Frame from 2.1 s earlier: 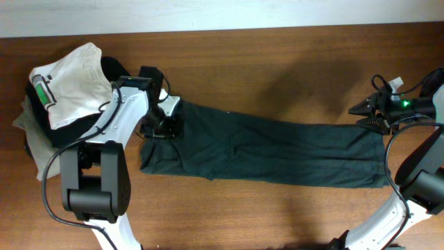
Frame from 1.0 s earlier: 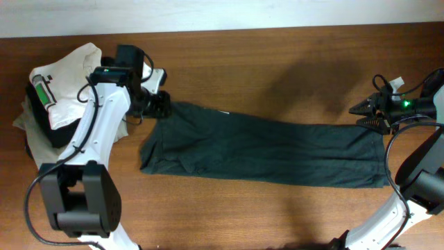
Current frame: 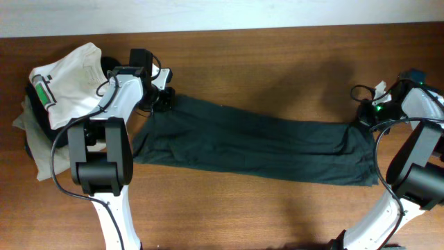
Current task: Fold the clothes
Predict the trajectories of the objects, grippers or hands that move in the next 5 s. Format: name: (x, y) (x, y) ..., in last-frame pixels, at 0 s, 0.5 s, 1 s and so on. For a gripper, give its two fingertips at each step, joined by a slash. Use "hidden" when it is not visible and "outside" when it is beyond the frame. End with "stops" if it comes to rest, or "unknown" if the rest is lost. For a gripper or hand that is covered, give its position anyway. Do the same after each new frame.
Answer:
dark green Nike T-shirt: (251, 141) (262, 136) (272, 132) (273, 128) (243, 129) (243, 129) (243, 129) (241, 130) (238, 133) stops
robot's left gripper: (170, 107)/(170, 107) (149, 97)/(163, 95) (138, 82)/(155, 80) (137, 87)/(153, 86) (137, 87)/(153, 85) (142, 88)/(159, 88) (152, 90)/(175, 92) (172, 129)/(194, 126) (169, 135)/(185, 133) (187, 141)/(188, 141) (188, 110)/(188, 110)
robot's right gripper: (353, 124)/(353, 124) (365, 115)/(383, 130) (341, 131)/(350, 137) (367, 113)/(367, 113) (259, 116)/(281, 117) (236, 137)/(239, 137) (243, 107)/(243, 107) (293, 108)/(296, 109) stops

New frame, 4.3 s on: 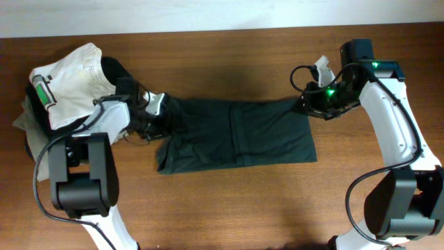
dark green Nike T-shirt: (236, 134) (237, 134) (238, 134) (239, 134) (242, 132) (244, 130) (246, 128) (254, 127) (255, 129) (270, 132) (185, 83)
robot's left gripper: (171, 137)/(188, 133) (163, 116)/(163, 116) (233, 128)/(233, 128) (220, 102)/(240, 112) (257, 128)/(257, 128) (206, 107)/(218, 110) (202, 105)/(216, 109) (200, 105)/(215, 109) (200, 112)/(220, 118) (239, 128)/(255, 127) (194, 68)/(195, 67)
robot's right gripper: (293, 109)/(296, 110) (293, 110)/(296, 111) (292, 109)/(297, 111) (291, 108)/(300, 110) (292, 109)/(300, 111) (268, 112)/(282, 113) (276, 119)/(296, 125) (275, 119)/(276, 119) (266, 126)/(278, 125) (296, 134)/(296, 134) (327, 115)/(328, 116)

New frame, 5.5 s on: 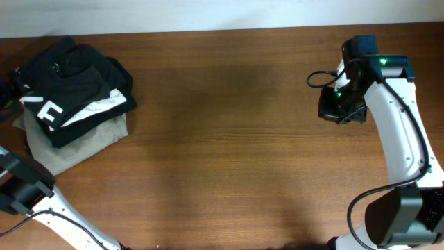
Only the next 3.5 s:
robot's left gripper: (22, 105)/(41, 85) (153, 100)/(190, 120) (172, 118)/(203, 134) (172, 119)/(203, 135) (163, 85)/(198, 104) (117, 151)/(158, 156) (119, 158)/(158, 161) (119, 158)/(158, 161)
robot's right gripper: (326, 118)/(327, 118) (304, 91)/(341, 89) (313, 70)/(356, 58) (299, 159)/(334, 149) stops

